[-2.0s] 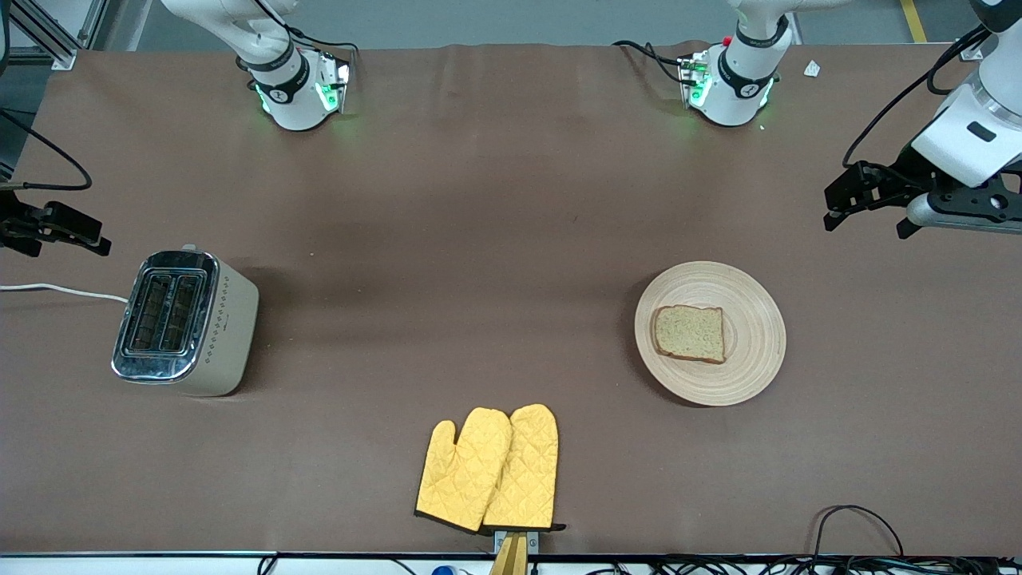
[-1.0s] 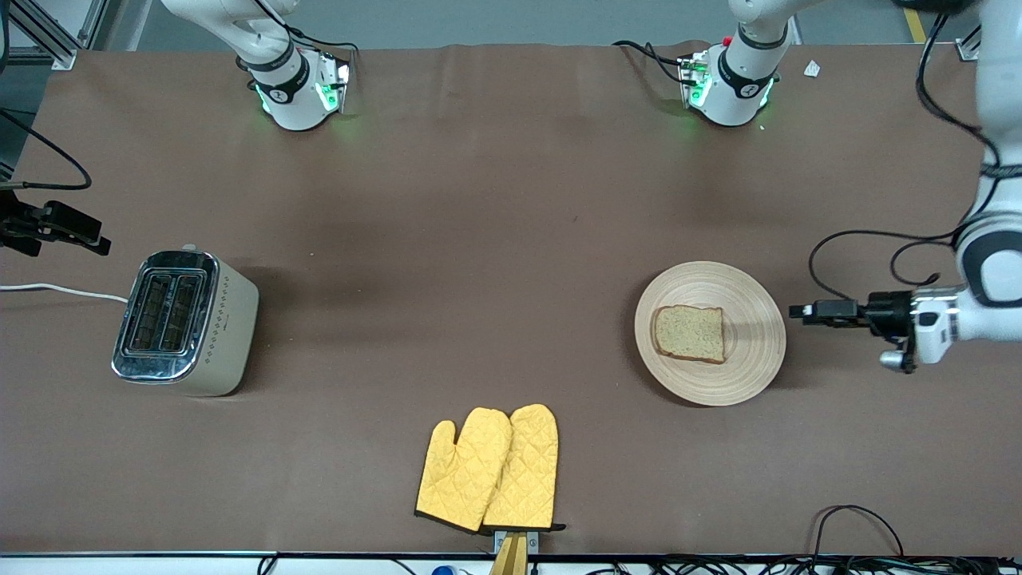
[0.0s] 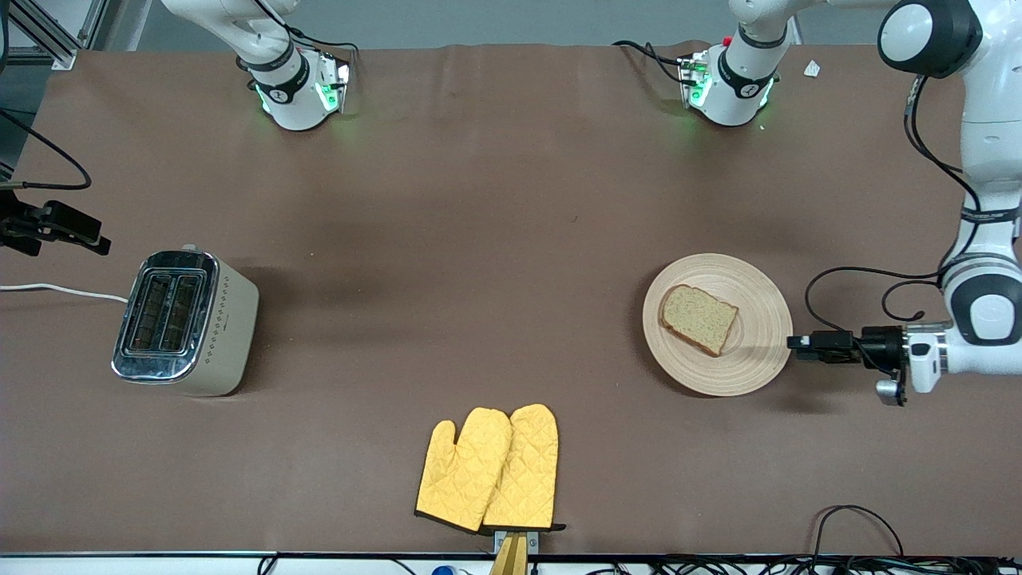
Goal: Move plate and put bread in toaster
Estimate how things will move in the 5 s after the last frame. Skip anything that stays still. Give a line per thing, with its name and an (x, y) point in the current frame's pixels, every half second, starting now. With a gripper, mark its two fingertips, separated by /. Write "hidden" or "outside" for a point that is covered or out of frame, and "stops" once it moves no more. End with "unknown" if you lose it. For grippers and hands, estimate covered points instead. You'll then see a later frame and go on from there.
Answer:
round wooden plate: (717, 324) (717, 324) (715, 324) (697, 328) (653, 337) (513, 361) (414, 304) (403, 304) stops
slice of bread: (698, 319) (698, 319) (697, 319) (678, 323) (632, 337) (494, 366) (399, 307) (389, 304) stops
robot's left gripper: (786, 342)/(795, 352) (797, 338)/(805, 349) (771, 335)/(778, 345) (766, 340)/(768, 342) (715, 355)/(716, 357) (569, 369)/(572, 369) (456, 306)/(459, 307) (455, 315)/(467, 320) (554, 331)/(576, 343) (691, 339)/(723, 361) (764, 310)/(816, 334)
robot's right gripper: (42, 250)/(106, 249) (42, 250)/(106, 249) (41, 250)/(105, 249) (41, 250)/(105, 249) (42, 249)/(106, 248) (56, 249)/(119, 246) (103, 279)/(162, 274) (202, 325)/(254, 327) (297, 320)/(339, 329) (334, 300)/(371, 309) (336, 297)/(367, 305)

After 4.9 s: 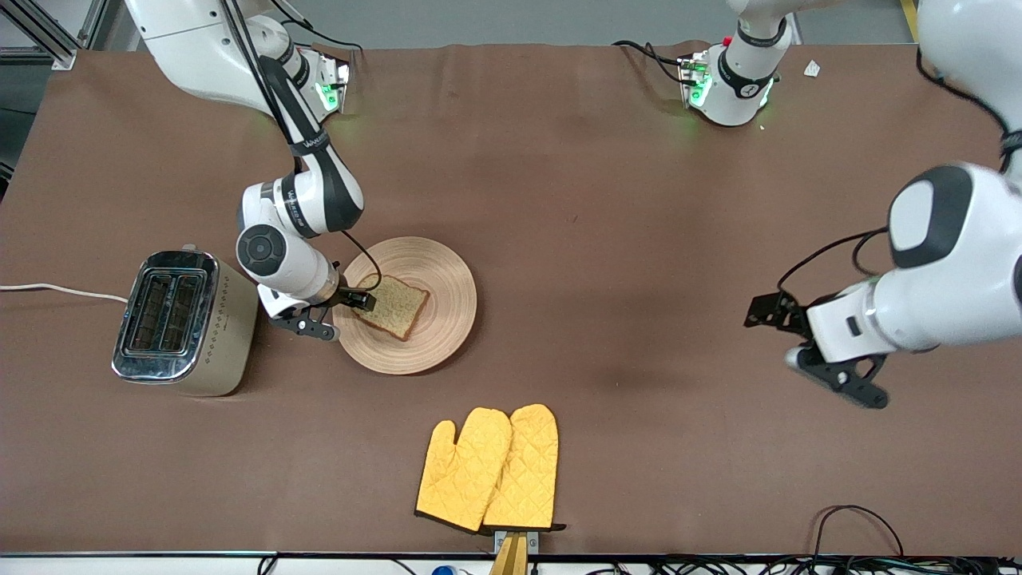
robot's left gripper: (749, 321)/(796, 348) (810, 261)/(878, 276) (855, 225)/(929, 233) (825, 210)/(897, 214) (817, 213)/(884, 216) (821, 213)/(889, 215) (821, 217)/(888, 219) (829, 221)/(895, 222) stops
robot's right gripper: (335, 298)/(367, 307) (342, 290)/(370, 298) (346, 291)/(369, 296) (349, 292)/(366, 296) (350, 296)/(366, 300) (346, 296)/(363, 301) (347, 296)/(364, 300) (351, 298)/(363, 301) (357, 299)/(358, 300) (320, 279)/(323, 279) (172, 278)/(175, 277)

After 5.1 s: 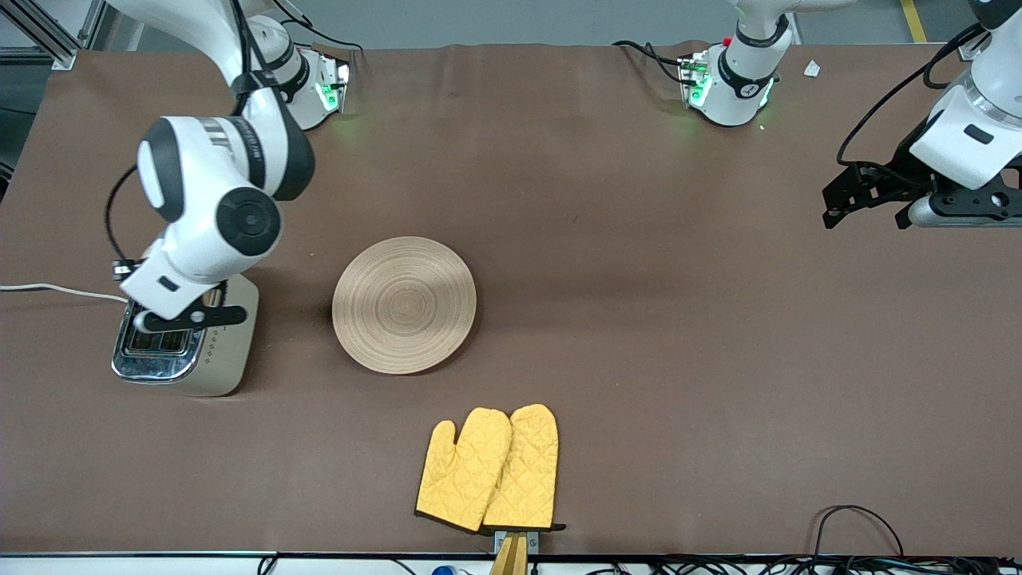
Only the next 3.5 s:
slice of bread: hidden (124, 288) (128, 294) (137, 299) hidden hidden hidden (173, 318)
robot's right gripper: (148, 281)/(151, 280) (95, 295)/(98, 295) (100, 302)/(103, 302) (113, 307)/(117, 307) (135, 312)/(138, 312) (125, 318)/(165, 318) (126, 323)/(181, 334) (102, 340)/(155, 352)

